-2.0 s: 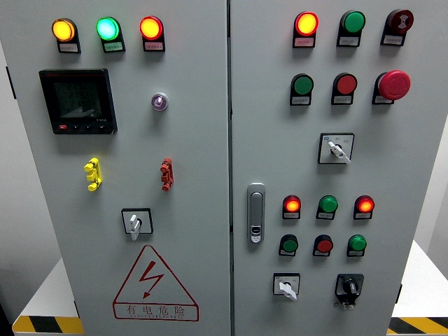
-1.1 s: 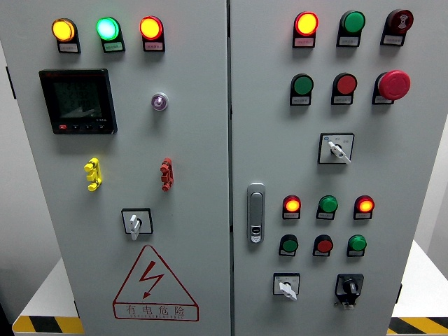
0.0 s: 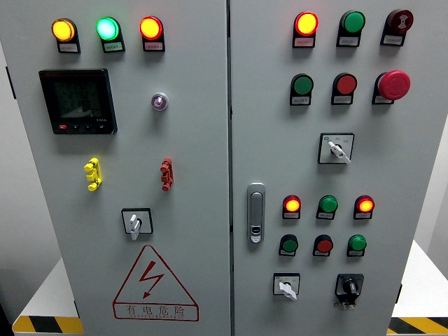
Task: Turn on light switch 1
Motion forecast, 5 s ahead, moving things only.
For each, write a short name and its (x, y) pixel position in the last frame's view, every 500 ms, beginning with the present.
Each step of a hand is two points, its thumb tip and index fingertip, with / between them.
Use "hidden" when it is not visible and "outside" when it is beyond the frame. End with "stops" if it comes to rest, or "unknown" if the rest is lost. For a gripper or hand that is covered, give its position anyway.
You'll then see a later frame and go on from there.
left robot hand: outside outside outside outside outside outside (147, 282)/(141, 283) (141, 265)/(137, 267) (142, 240)/(137, 246) (140, 228)/(134, 236) (140, 223)/(133, 231)

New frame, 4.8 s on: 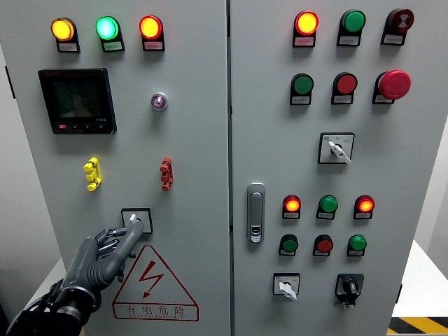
left robot hand: (139, 224)/(133, 232) (140, 221)/(133, 230) (139, 219)/(132, 230) (138, 218)/(131, 230) (138, 218)/(131, 231) (137, 217)/(131, 231) stops

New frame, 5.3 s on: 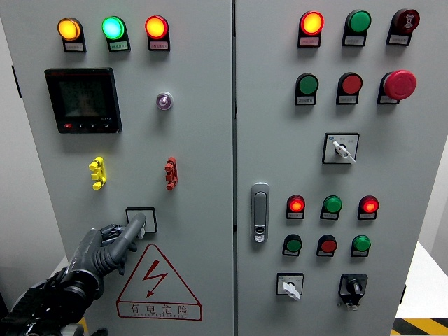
left robot hand: (141, 216)/(134, 230) (141, 216)/(134, 229) (140, 216)/(135, 229) (140, 218)/(134, 230) (136, 218)/(133, 230) (136, 218)/(132, 230) (143, 218)/(132, 233) (143, 226)/(133, 241) (139, 241)/(134, 251) (126, 266)/(134, 270) outside

